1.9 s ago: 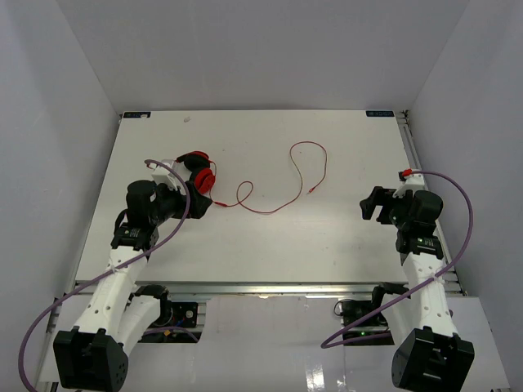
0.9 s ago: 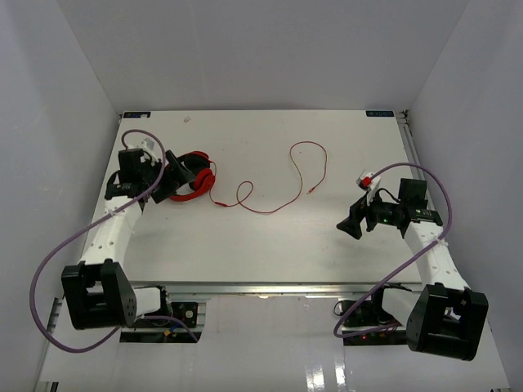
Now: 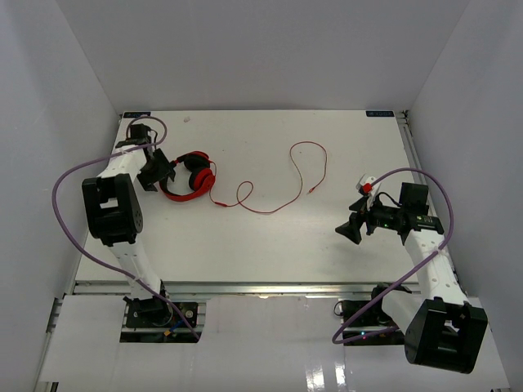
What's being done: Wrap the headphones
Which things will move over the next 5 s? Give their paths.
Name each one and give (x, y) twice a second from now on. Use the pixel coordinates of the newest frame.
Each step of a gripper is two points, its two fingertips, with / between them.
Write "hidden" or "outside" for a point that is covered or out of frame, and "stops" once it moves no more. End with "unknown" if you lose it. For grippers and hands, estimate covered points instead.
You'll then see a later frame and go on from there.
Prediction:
red and black headphones: (188, 176) (188, 176) (190, 175) (196, 177) (217, 175) (247, 166) (244, 133) (244, 126) (244, 121) (242, 126) (241, 129)
thin red headphone cable: (270, 177) (270, 177) (270, 177) (272, 177) (281, 177) (297, 174) (300, 161) (302, 155) (302, 150) (302, 159) (300, 162)
robot's left gripper: (156, 190)/(172, 181) (162, 190)/(173, 185) (165, 189)/(170, 187) (170, 195)/(172, 194) (189, 182)/(191, 181) (216, 173)/(218, 172) (211, 139)/(213, 138) (210, 133)/(212, 132) (212, 132)/(214, 131) (208, 138)/(211, 137) (210, 140)/(212, 139)
robot's right gripper: (335, 228)/(348, 208) (336, 228)/(349, 209) (338, 227)/(352, 208) (339, 230)/(352, 210) (338, 242)/(346, 219) (320, 236)/(321, 207) (304, 220)/(306, 193) (288, 217)/(292, 192) (285, 198)/(299, 178) (295, 212)/(294, 183) (281, 208)/(285, 184)

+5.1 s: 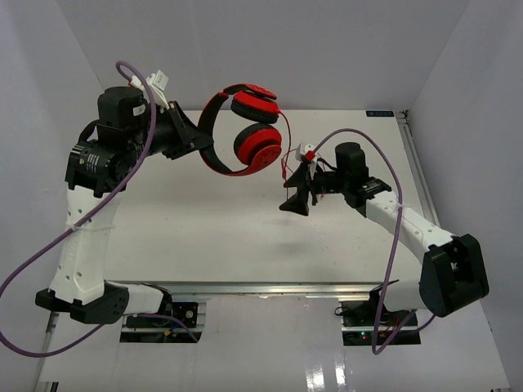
red and black headphones: (241, 129) (243, 117) (232, 86) (240, 128) (252, 178) (243, 197) (254, 201) (272, 207) (276, 224) (277, 231) (271, 238)
thin red headphone cable: (300, 162) (293, 156) (297, 140) (300, 158) (293, 175) (287, 169) (287, 164) (294, 157) (301, 166) (300, 174) (297, 178)
robot's left gripper: (210, 140)/(212, 139) (213, 128)/(215, 127) (204, 106)/(206, 105) (214, 144)/(217, 143) (218, 185)/(220, 185) (212, 195)/(215, 195) (226, 194)/(229, 195) (242, 198)/(245, 198) (248, 213)/(251, 214) (252, 215)/(254, 215) (247, 215)/(249, 216)
robot's right gripper: (279, 206)/(283, 186) (284, 191)/(284, 191) (317, 213)/(317, 213) (316, 176)/(316, 176) (287, 162)/(287, 162) (279, 137)/(279, 136) (265, 116)/(265, 116) (270, 98)/(270, 98) (293, 75)/(293, 75) (303, 90)/(303, 90) (301, 110)/(302, 110)

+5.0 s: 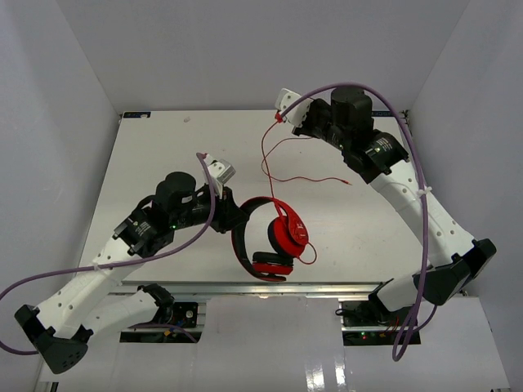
red and black headphones: (271, 238) (269, 216) (297, 163) (293, 141) (292, 128) (288, 118) (288, 105) (281, 80) (248, 62) (251, 136) (254, 174)
thin red headphone cable: (297, 178) (306, 176) (312, 153) (307, 157) (304, 151) (297, 145) (297, 134) (294, 135) (274, 139) (287, 170) (290, 186)
robot's left gripper: (248, 215)/(249, 216) (245, 191)/(247, 192) (267, 155)/(269, 155) (262, 138)/(264, 138) (258, 132)/(260, 132) (254, 126)/(257, 125) (253, 111)/(256, 110) (246, 91)/(248, 90) (213, 80)/(215, 78) (219, 137)/(222, 136) (224, 168)/(226, 168)
robot's right gripper: (301, 109)/(301, 109) (309, 147)/(309, 147) (293, 176)/(293, 175) (291, 179)/(291, 177) (288, 175)/(287, 173) (280, 183)/(278, 178) (272, 203)/(269, 195) (273, 227)/(269, 220) (271, 222)/(270, 221) (275, 182)/(275, 182) (289, 178)/(289, 178)

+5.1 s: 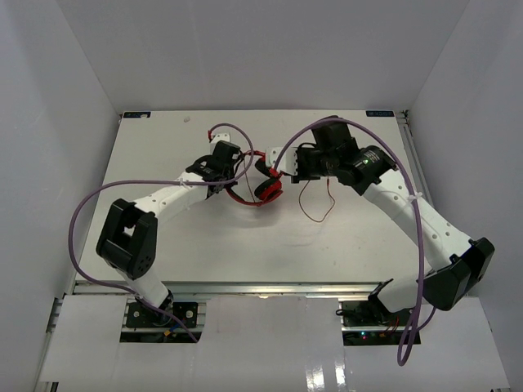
red and black headphones: (254, 178) (271, 199) (284, 208) (287, 206) (290, 204) (297, 181) (306, 144) (277, 103) (243, 107) (253, 153) (278, 205)
thin red headphone cable: (290, 187) (297, 192) (309, 194) (308, 197) (308, 203) (311, 179) (316, 161) (293, 142) (263, 145) (271, 170) (286, 202)
robot's left gripper: (223, 179)/(226, 178) (239, 192)/(241, 193) (253, 197)/(256, 198) (257, 194)/(259, 195) (260, 189)/(262, 190) (266, 162)/(269, 163) (270, 131)/(272, 131) (234, 103)/(237, 102) (204, 117)/(207, 116) (215, 167)/(217, 167) (246, 197)/(249, 197)
robot's right gripper: (291, 166)/(291, 166) (294, 147)/(294, 146) (299, 148)/(299, 147) (300, 164)/(301, 164) (291, 178)/(291, 177) (282, 194)/(282, 193) (285, 219)/(285, 218) (291, 231)/(291, 230) (292, 233)/(292, 233) (299, 202)/(299, 202) (294, 180)/(294, 180)

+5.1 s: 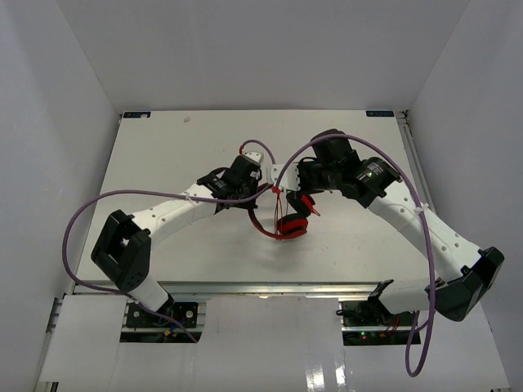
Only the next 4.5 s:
red and black headphones: (281, 212) (289, 226) (291, 229) (285, 217) (273, 194) (258, 187) (257, 182) stops
thin red headphone cable: (288, 207) (303, 215) (304, 218) (297, 213) (280, 192) (267, 185) (265, 181) stops
robot's left gripper: (250, 202)/(252, 202) (261, 214)/(263, 214) (265, 216)/(267, 217) (253, 206)/(255, 207) (243, 194)/(245, 194) (234, 193)/(235, 192) (232, 193)/(234, 192) (225, 188)/(235, 183) (217, 176)/(238, 171) (203, 196)/(223, 204)
robot's right gripper: (295, 178)/(295, 178) (309, 174)/(309, 174) (308, 186)/(308, 186) (292, 199)/(292, 198) (280, 200)/(281, 200) (278, 197)/(279, 196) (281, 202)/(283, 201) (299, 210)/(301, 208) (317, 227)/(327, 206) (343, 212)/(366, 197)

